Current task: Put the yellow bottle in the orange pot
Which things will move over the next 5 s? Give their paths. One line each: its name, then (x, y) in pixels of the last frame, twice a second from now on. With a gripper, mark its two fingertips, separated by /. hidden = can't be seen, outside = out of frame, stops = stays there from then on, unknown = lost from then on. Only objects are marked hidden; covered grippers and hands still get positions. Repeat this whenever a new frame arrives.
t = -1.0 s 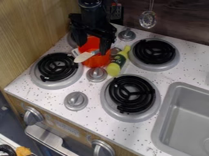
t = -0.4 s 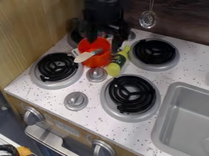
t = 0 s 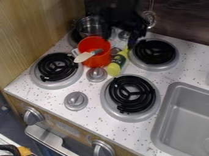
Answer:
yellow oil bottle: (119, 61) (119, 61) (119, 61) (119, 61) (119, 61) (119, 61) (119, 61) (120, 61) (121, 60) (125, 58) (127, 52)
black robot gripper: (106, 40)/(130, 49) (109, 50)/(133, 56) (112, 59)/(135, 64) (112, 64)/(135, 68) (109, 65)/(132, 70) (108, 66)/(131, 71) (107, 67)/(129, 72) (107, 69)/(127, 73) (109, 69)/(126, 73) (112, 68)/(129, 72) (113, 63)/(131, 66)

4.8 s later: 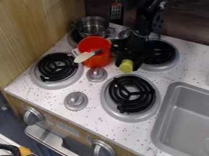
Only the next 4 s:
yellow oil bottle: (131, 55) (120, 46) (110, 37) (103, 36) (97, 36) (94, 39) (94, 42) (94, 44) (95, 45)
black robot gripper: (117, 66)/(135, 70) (107, 57)/(124, 60) (96, 47)/(114, 50) (90, 46)/(107, 49) (83, 45)/(101, 49) (80, 48)/(98, 51) (78, 48)/(99, 53) (78, 48)/(99, 53) (79, 44)/(101, 49)

